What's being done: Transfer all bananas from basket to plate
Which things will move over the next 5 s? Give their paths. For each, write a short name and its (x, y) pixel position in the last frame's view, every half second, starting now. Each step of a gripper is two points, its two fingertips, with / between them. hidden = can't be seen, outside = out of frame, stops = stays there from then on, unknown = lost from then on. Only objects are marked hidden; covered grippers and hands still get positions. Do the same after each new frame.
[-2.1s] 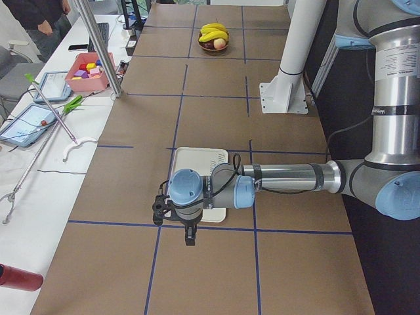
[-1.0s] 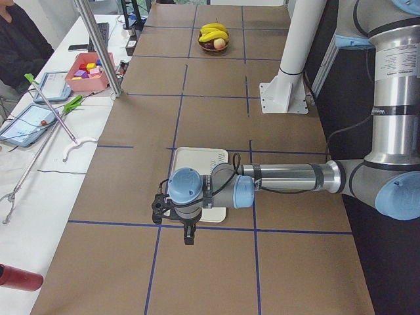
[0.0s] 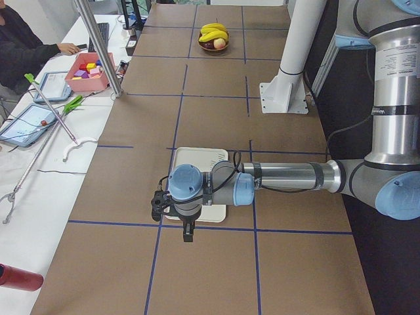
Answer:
bright yellow banana: (215, 35) (215, 35) (215, 35) (215, 35) (215, 35) (215, 35) (215, 35) (215, 34) (214, 35) (209, 37) (205, 39)
robot's left gripper: (190, 235)/(191, 210) (190, 234)/(192, 209) (189, 234)/(191, 208) (189, 233)/(191, 208) (189, 232)/(190, 207) (188, 231)/(190, 206) (186, 230)/(188, 205) (185, 230)/(188, 205) (185, 230)/(187, 205) (183, 227)/(185, 203) (176, 199)/(177, 177)
robot's right gripper: outside outside (205, 7)/(204, 1) (211, 18)/(209, 12) (219, 30)/(217, 24) (222, 35)/(219, 28) (222, 37)/(220, 30) (222, 37)/(220, 31) (222, 34)/(221, 31) (221, 22)/(220, 20) (212, 29)/(212, 27)

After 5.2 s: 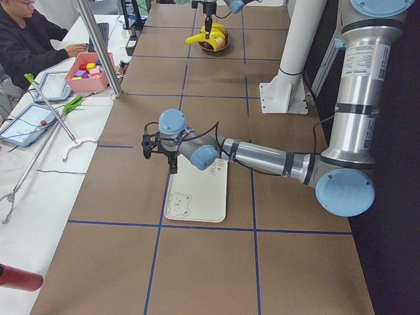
bright yellow banana: (203, 40) (209, 51) (215, 62) (219, 67) (222, 69) (221, 72) (218, 75) (214, 77) (207, 95) (196, 140) (194, 169)
robot's left gripper: (173, 172)/(172, 152) (181, 122)/(176, 104) (192, 86)/(184, 69) (200, 74)/(194, 58) (206, 75)/(202, 58) (211, 74)/(208, 59) (210, 71)/(209, 64) (209, 72)/(208, 66) (195, 89)/(194, 83) (186, 142)/(185, 135) (189, 180)/(189, 173)
robot's right gripper: (208, 38)/(209, 38) (212, 57)/(213, 58) (219, 63)/(219, 64) (221, 66)/(221, 67) (224, 68)/(224, 69) (224, 68)/(224, 70) (225, 69)/(224, 70) (226, 67)/(226, 70) (224, 61)/(224, 65) (212, 56)/(213, 56) (209, 50)/(209, 45)

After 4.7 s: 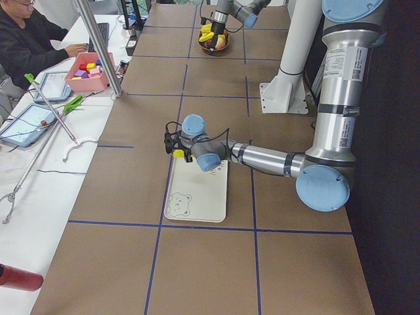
bright yellow banana: (192, 155) (195, 177) (198, 195) (197, 198) (196, 200) stops
robot's left gripper: (187, 160)/(186, 153) (190, 185)/(189, 178) (189, 197)/(189, 190) (189, 201)/(188, 185) (189, 197)/(188, 179) (187, 192)/(186, 173) (186, 190)/(185, 172) (186, 190)/(185, 171) stops
robot's right gripper: (211, 55)/(211, 52) (209, 47)/(209, 42) (208, 41)/(208, 36) (206, 32)/(205, 27) (207, 23)/(205, 17) (212, 18)/(209, 13) (218, 23)/(215, 17) (221, 27)/(218, 21) (222, 28)/(219, 23) (221, 29)/(220, 26) (222, 20)/(221, 18)

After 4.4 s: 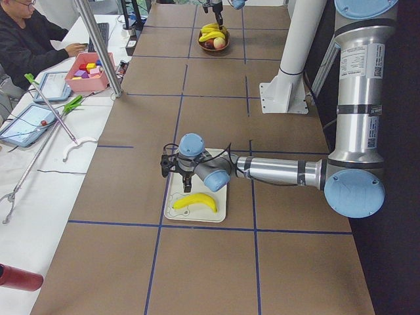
dark-tipped yellow banana: (215, 28) (209, 24) (204, 21) (198, 18) (205, 37) (212, 56) (217, 63) (219, 64) (220, 65) (219, 65) (216, 80)
robot's left gripper: (186, 189)/(185, 170) (186, 187)/(185, 169) (185, 185)/(184, 167) (177, 157)/(173, 138) (182, 114)/(176, 97) (193, 83)/(189, 65) (206, 72)/(202, 55) (209, 67)/(206, 51) (209, 65)/(208, 55) (210, 62)/(209, 56) (201, 73)/(199, 67)
robot's right gripper: (222, 29)/(220, 26) (222, 23)/(221, 21) (217, 10)/(216, 8) (204, 19)/(203, 18) (208, 41)/(208, 41) (220, 59)/(219, 59) (222, 64)/(221, 64) (224, 65)/(223, 65) (224, 65)/(223, 65) (224, 63)/(222, 64) (224, 54)/(221, 55)

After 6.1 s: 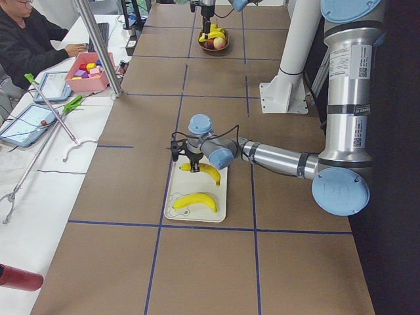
dark-tipped yellow banana: (203, 171) (201, 177) (200, 183) (199, 186) stops
robot's left gripper: (193, 172)/(192, 166) (193, 180)/(192, 174) (193, 181)/(191, 165) (193, 161)/(191, 145) (193, 145)/(190, 130) (195, 140)/(191, 126) (195, 137)/(191, 123) stops
robot's right gripper: (206, 39)/(205, 33) (204, 39)/(202, 32) (204, 37)/(202, 30) (211, 29)/(209, 23) (218, 27)/(216, 20) (219, 27)/(218, 20) (215, 31)/(217, 24) (214, 33)/(216, 27) (216, 34)/(217, 28) (217, 36)/(218, 31) (217, 36)/(218, 32)

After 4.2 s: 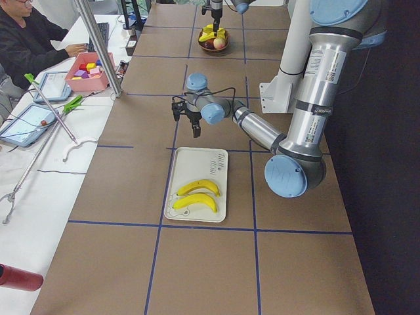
long yellow banana: (211, 36) (211, 36) (211, 36) (212, 34) (214, 26) (207, 24) (203, 32) (208, 46) (219, 58) (222, 61) (223, 62)
robot's left gripper: (196, 137)/(192, 123) (195, 136)/(192, 122) (195, 136)/(192, 122) (195, 136)/(192, 122) (196, 136)/(192, 122) (195, 132)/(192, 118) (195, 108)/(189, 92) (199, 85)/(193, 69) (202, 74)/(196, 58) (208, 70)/(202, 54) (214, 69)/(209, 54)
robot's right gripper: (216, 36)/(218, 29) (217, 36)/(218, 32) (217, 36)/(218, 32) (217, 34)/(218, 32) (219, 25)/(219, 23) (212, 18)/(213, 17) (205, 30)/(205, 30) (214, 47)/(214, 48) (225, 58)/(225, 59) stops

